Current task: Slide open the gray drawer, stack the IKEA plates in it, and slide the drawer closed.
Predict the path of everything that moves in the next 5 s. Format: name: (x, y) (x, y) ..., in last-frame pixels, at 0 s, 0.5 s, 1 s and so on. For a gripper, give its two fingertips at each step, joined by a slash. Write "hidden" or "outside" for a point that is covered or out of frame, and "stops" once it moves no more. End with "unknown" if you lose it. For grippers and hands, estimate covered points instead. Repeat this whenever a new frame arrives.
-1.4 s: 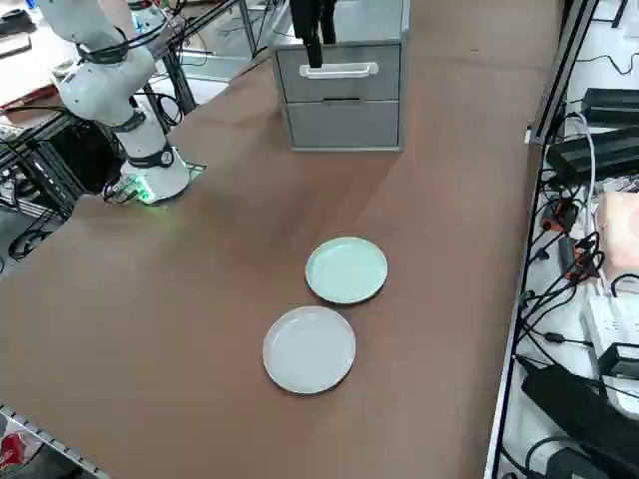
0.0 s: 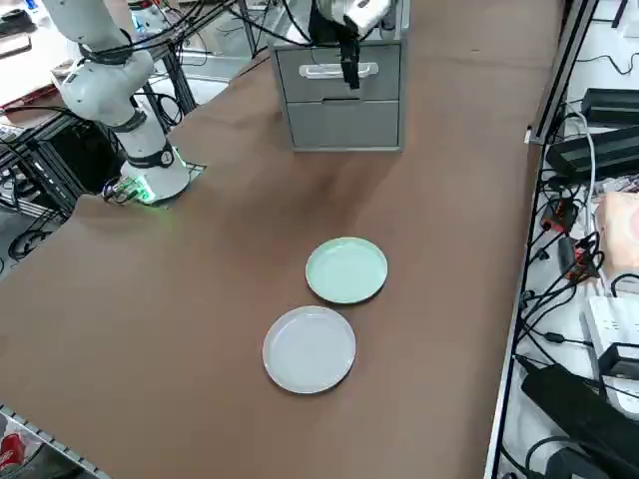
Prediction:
gray drawer with white handle: (339, 72) (339, 72) (339, 72) (339, 72) (339, 75) (339, 77) (336, 84) (331, 95) (327, 104) stops
gripper: (355, 86)/(356, 52) (357, 90)/(357, 57) (351, 96)/(352, 63) (349, 99)/(351, 67) (347, 104)/(349, 72) (348, 106)/(348, 74) (341, 132)/(340, 98) (336, 149)/(332, 114) (330, 164)/(324, 127) (331, 162)/(324, 124) (318, 180)/(331, 140)

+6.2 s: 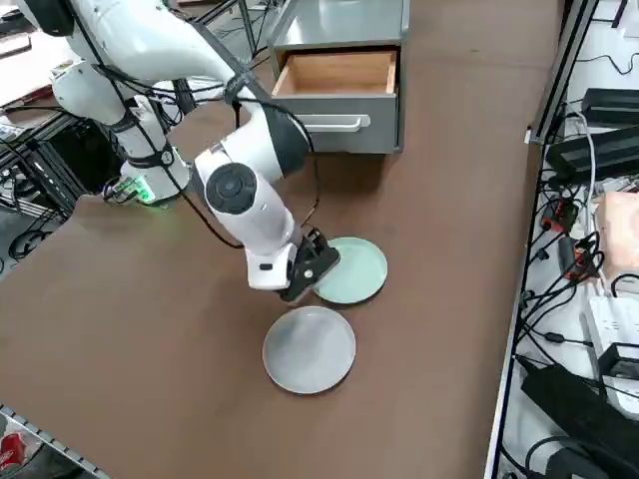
mint green plate: (346, 269) (346, 269) (346, 269) (346, 269) (349, 269) (351, 250) (352, 172) (353, 93) (347, 72) (337, 70) (331, 71)
gripper: (299, 286)/(319, 268) (301, 297)/(320, 281) (307, 298)/(323, 284) (310, 297)/(323, 286) (312, 297)/(320, 290) (323, 286)/(323, 286) (327, 221)/(327, 221) (318, 137)/(318, 137) (324, 77)/(324, 77) (317, 85)/(317, 84) (326, 76)/(326, 75)

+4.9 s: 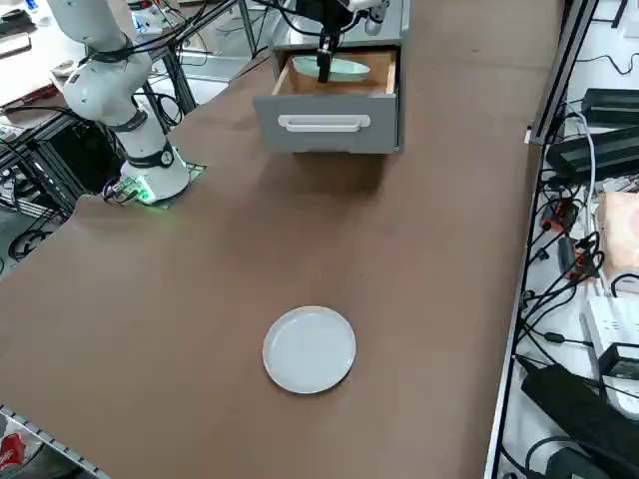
mint green plate: (330, 68) (332, 80) (334, 93) (334, 99) stops
light gray plate: (309, 349) (309, 349) (309, 349) (309, 349) (309, 349) (309, 349) (309, 349) (309, 349) (309, 343) (309, 336) (311, 285)
gripper: (324, 77)/(324, 77) (328, 83)/(332, 73) (326, 96)/(337, 69) (290, 179)/(314, 147) (257, 297)/(293, 268) (233, 363)/(273, 336) (244, 376)/(282, 352) (247, 382)/(283, 360) (259, 379)/(278, 367) (269, 369)/(270, 368) (264, 323)/(264, 323)

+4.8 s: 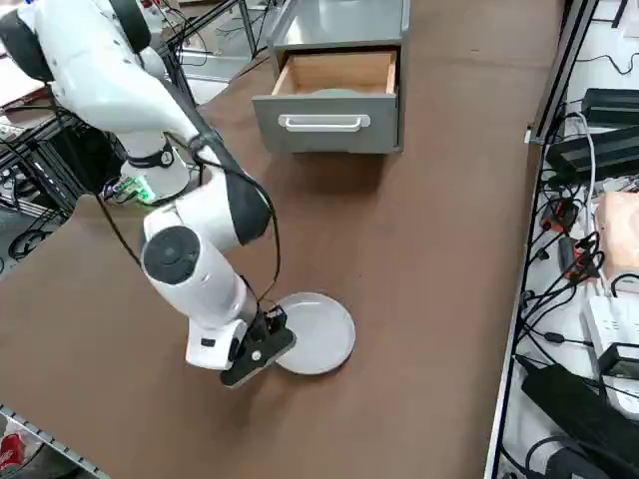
light gray plate: (310, 333) (313, 237) (321, 127) (327, 72) (330, 74) (335, 78) (342, 84) (348, 90) stops
gripper: (269, 352)/(269, 352) (272, 272)/(272, 272) (280, 161)/(280, 161) (315, 85)/(315, 85) (322, 90)/(322, 90) (329, 88)/(329, 88) (347, 90)/(348, 88) (353, 90)/(360, 69) (346, 78)/(357, 54) (330, 57)/(342, 34) (304, 50)/(319, 28)

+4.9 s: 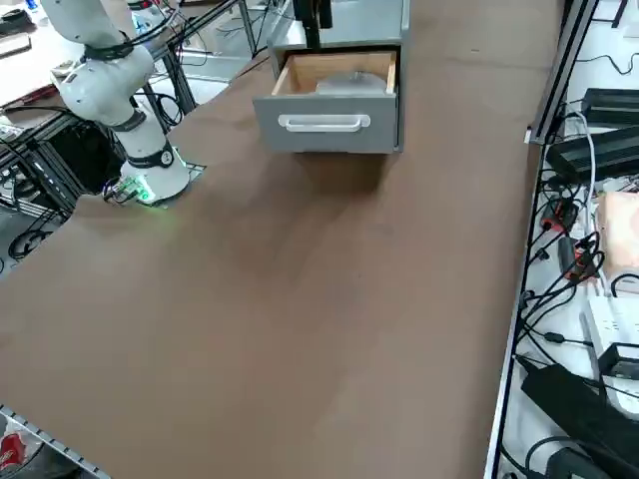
gray drawer with white handle: (327, 103) (327, 103) (327, 103) (327, 103) (328, 100) (330, 95) (332, 90) (335, 83) (338, 75) stops
gripper: (316, 50)/(329, 28) (282, 46)/(298, 24) (291, 62)/(304, 40) (317, 140)/(322, 116) (318, 161)/(321, 147) (331, 144)/(331, 143) (341, 121)/(341, 121) (344, 101)/(344, 101) (344, 90)/(344, 90) (347, 87)/(347, 87) (354, 75)/(354, 74)

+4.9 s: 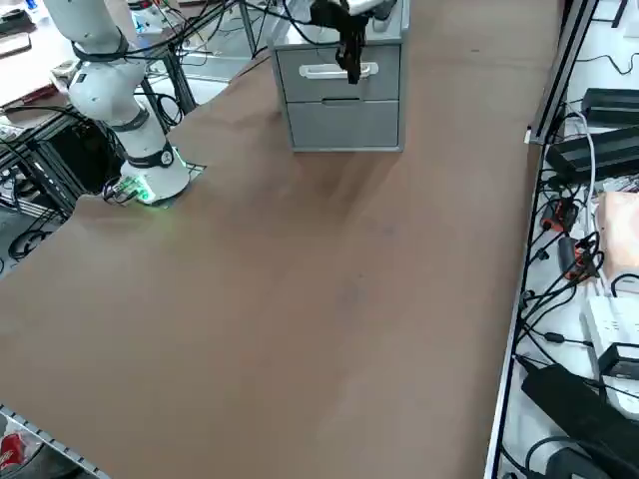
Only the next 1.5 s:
gripper: (355, 79)/(355, 79) (329, 68)/(332, 64) (301, 60)/(317, 40) (279, 42)/(297, 21)

